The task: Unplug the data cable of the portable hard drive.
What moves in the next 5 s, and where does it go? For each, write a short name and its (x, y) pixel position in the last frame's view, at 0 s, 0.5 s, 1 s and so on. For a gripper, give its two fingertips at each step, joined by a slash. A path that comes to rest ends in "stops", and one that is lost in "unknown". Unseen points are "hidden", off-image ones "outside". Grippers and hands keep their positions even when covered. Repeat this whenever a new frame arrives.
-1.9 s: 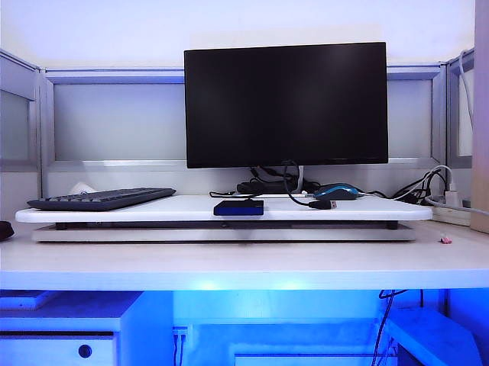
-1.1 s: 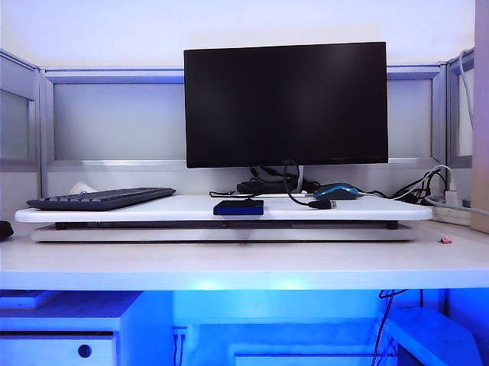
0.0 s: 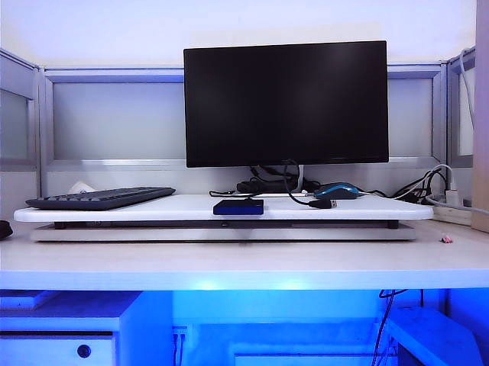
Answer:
black portable hard drive: (238, 207) (238, 207) (238, 207) (238, 207) (238, 207) (240, 207) (287, 204) (301, 203) (297, 185) (322, 110) (332, 82)
black USB data cable: (289, 185) (289, 185) (289, 185) (289, 185) (289, 185) (291, 185) (335, 184) (348, 183) (341, 172) (381, 127) (399, 112)
robot's left gripper: outside (36, 32)/outside (104, 141)/(111, 77) (140, 190)/(150, 137) (177, 221)/(188, 170) (210, 229)/(220, 182) (247, 209)/(253, 165) (257, 215)/(265, 172) (285, 199)/(286, 195) (333, 88)/(332, 82) (333, 88)/(332, 82)
robot's right gripper: outside outside outside (376, 48)/(422, 71) (361, 51)/(404, 70) (357, 67)/(399, 84) (354, 87)/(397, 101) (359, 86)/(403, 99) (351, 82)/(392, 96) (332, 59)/(367, 79) (334, 64)/(350, 76)

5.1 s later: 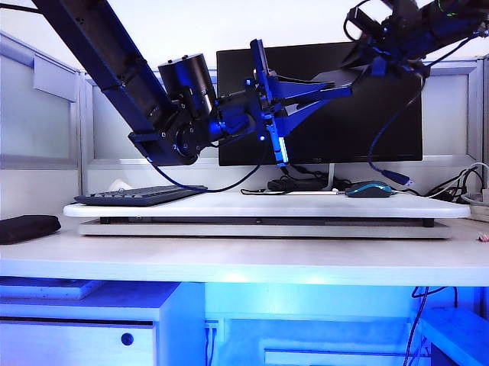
black portable hard drive: (332, 83) (327, 84) (326, 107) (262, 157) (229, 184) (225, 194) (227, 193) (235, 197) (231, 201) stops
black USB data cable: (398, 114) (402, 115) (419, 128) (417, 153) (414, 176) (413, 195) stops
robot's left gripper: (333, 88)/(332, 83) (331, 89)/(330, 83) (327, 114)/(327, 109) (269, 166)/(270, 162) (238, 191)/(239, 187) (232, 199)/(241, 176) (235, 198)/(245, 158) (254, 186)/(255, 143) (253, 145)/(245, 102) (244, 105)/(250, 72) (205, 84)/(230, 70)
robot's right gripper: (339, 65)/(346, 70) (347, 62)/(350, 63) (368, 81)/(370, 82) (360, 113)/(362, 114) (357, 157)/(359, 158) (347, 165)/(384, 178) (348, 173)/(384, 192) (348, 144)/(383, 165) (342, 130)/(375, 153) (349, 84)/(384, 99) (368, 33)/(408, 47)

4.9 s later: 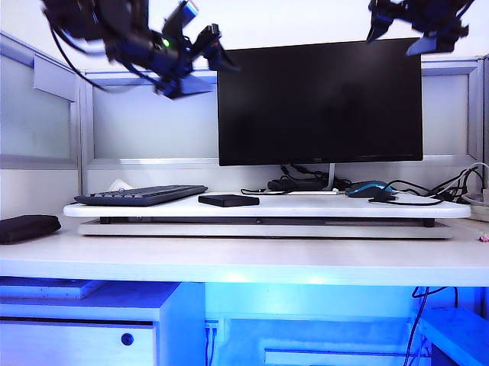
robot's left gripper: (214, 87)/(237, 70) (175, 53)/(206, 44) outside outside outside outside stops
robot's right gripper: (366, 40)/(405, 53) (376, 1)/(417, 16) outside outside outside outside stops

